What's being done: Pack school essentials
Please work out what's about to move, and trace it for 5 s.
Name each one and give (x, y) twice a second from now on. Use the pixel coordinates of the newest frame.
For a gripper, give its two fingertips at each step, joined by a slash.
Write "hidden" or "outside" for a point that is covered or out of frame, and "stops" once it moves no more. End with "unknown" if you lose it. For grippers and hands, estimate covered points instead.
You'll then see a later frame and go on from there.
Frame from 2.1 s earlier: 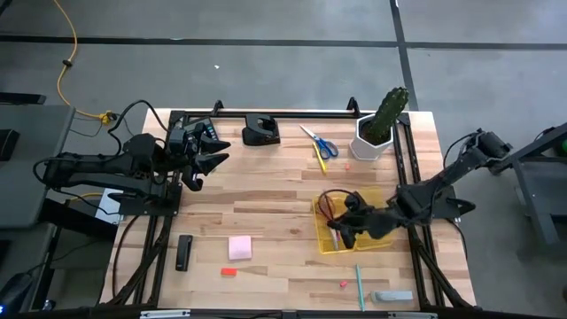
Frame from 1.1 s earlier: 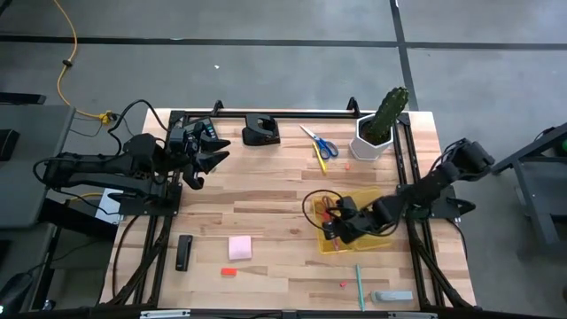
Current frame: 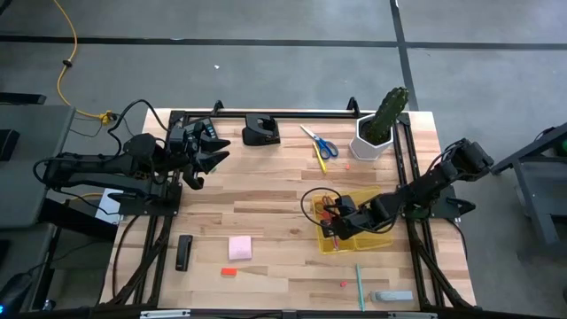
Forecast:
robot's right gripper: (329, 227)/(329, 227) (326, 228)/(332, 226) (330, 201)/(334, 196) (330, 171)/(333, 163) (330, 171)/(332, 162) (329, 171)/(331, 162) (324, 167)/(327, 160) (316, 167)/(322, 164) (313, 163)/(320, 160) (317, 164)/(324, 163) (316, 169)/(322, 167)

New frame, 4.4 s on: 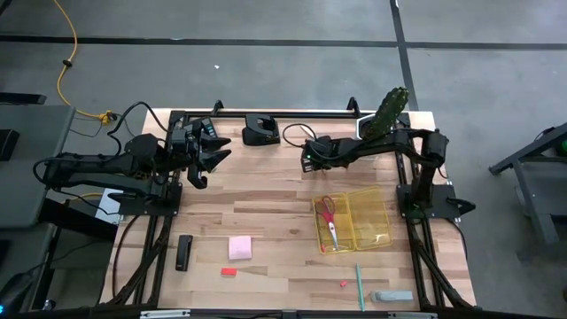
yellow pen: (319, 158) (319, 158) (318, 159) (318, 159) (318, 159) (317, 159) (311, 161) (305, 164) (303, 166) (302, 184) (322, 216)
robot's left gripper: (231, 140)/(231, 150) (231, 141)/(231, 150) (231, 141)/(231, 150) (231, 141)/(231, 150) (231, 141)/(231, 151) (231, 142)/(231, 151) (232, 143)/(232, 152) (234, 146)/(234, 155) (242, 152)/(242, 161) stops
robot's right gripper: (317, 163)/(324, 162) (315, 169)/(321, 167) (316, 166)/(321, 166) (317, 157)/(322, 157) (317, 161)/(322, 161) (320, 163)/(321, 163) (309, 160)/(309, 160) (298, 167)/(298, 167) (302, 168)/(302, 168) (301, 174)/(301, 174) (327, 222)/(327, 222)

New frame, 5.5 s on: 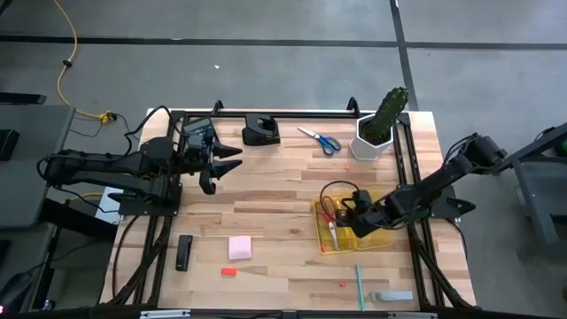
robot's left gripper: (242, 151)/(242, 161) (243, 152)/(243, 161) (243, 152)/(243, 161) (243, 152)/(243, 161) (243, 152)/(243, 161) (243, 152)/(243, 161) (242, 152)/(242, 161) (240, 151)/(239, 160) (241, 153)/(240, 162) (241, 154)/(241, 164) (220, 151)/(224, 159)
robot's right gripper: (342, 219)/(342, 219) (340, 219)/(344, 220) (332, 211)/(338, 211) (329, 202)/(330, 202) (330, 200)/(330, 200) (326, 204)/(326, 204) (306, 191)/(306, 191) (306, 182)/(306, 182) (297, 185)/(297, 185) (297, 184)/(297, 184) (296, 178)/(296, 178)

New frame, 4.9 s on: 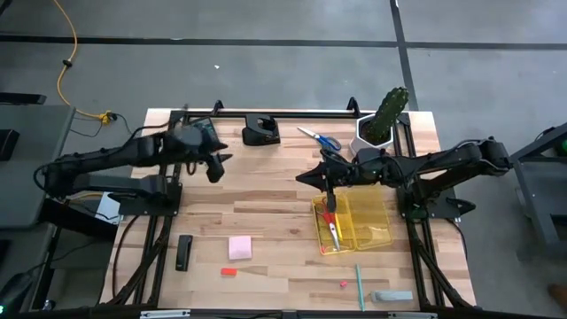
green eraser: hidden hidden hidden hidden hidden hidden hidden (252, 145) (253, 158) (254, 155) (260, 150)
robot's left gripper: (227, 147)/(231, 155) (208, 159)/(210, 170) (213, 159)/(208, 169) (213, 161)/(207, 171) (211, 163)/(206, 170) (209, 166)/(208, 168) (228, 158)/(228, 161) (251, 146)/(251, 149) (254, 157)/(254, 160) (254, 154)/(254, 157) (260, 150)/(260, 153)
robot's right gripper: (296, 179)/(296, 179) (296, 177)/(296, 177) (296, 178)/(296, 178) (297, 180)/(297, 180) (297, 180)/(297, 180) (297, 180)/(297, 180) (297, 181)/(297, 181) (297, 180)/(297, 180) (297, 180)/(297, 180) (296, 179)/(296, 179) (291, 170)/(291, 167)

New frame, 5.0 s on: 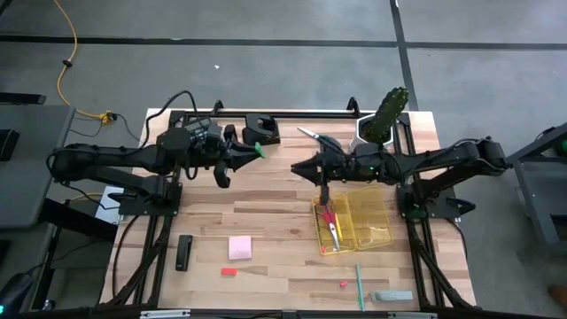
green eraser: (260, 150) (268, 130) (275, 132) (276, 132) (276, 131) (286, 140) (299, 151) (312, 161) hidden hidden hidden
robot's left gripper: (260, 150)/(260, 153) (270, 133)/(269, 134) (278, 134)/(278, 135) (278, 135)/(278, 136) (278, 134)/(278, 135) (266, 126)/(267, 130) (238, 148)/(238, 161) stops
robot's right gripper: (291, 170)/(291, 167) (277, 151)/(283, 137) (276, 140)/(282, 128) (277, 139)/(281, 130) (279, 133)/(279, 133) (297, 126)/(297, 126) (314, 156)/(314, 156) (315, 164)/(315, 164) (335, 220)/(335, 220) (334, 236)/(333, 236) (335, 241)/(334, 240)

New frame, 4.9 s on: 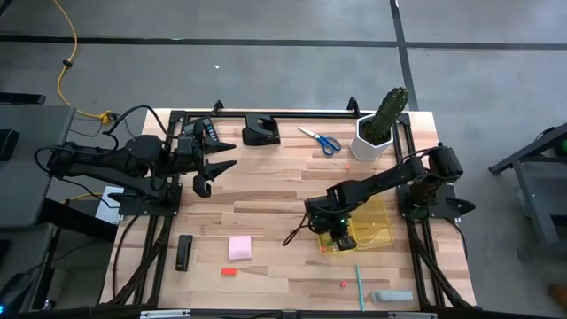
robot's right gripper: (335, 241)/(335, 240) (333, 244)/(330, 238) (335, 223)/(334, 214) (322, 194)/(321, 186) (321, 188)/(320, 178) (321, 188)/(320, 178) (321, 187)/(320, 178) (321, 187)/(320, 178) (320, 182)/(320, 172) (330, 233)/(332, 228) (363, 277)/(370, 275)

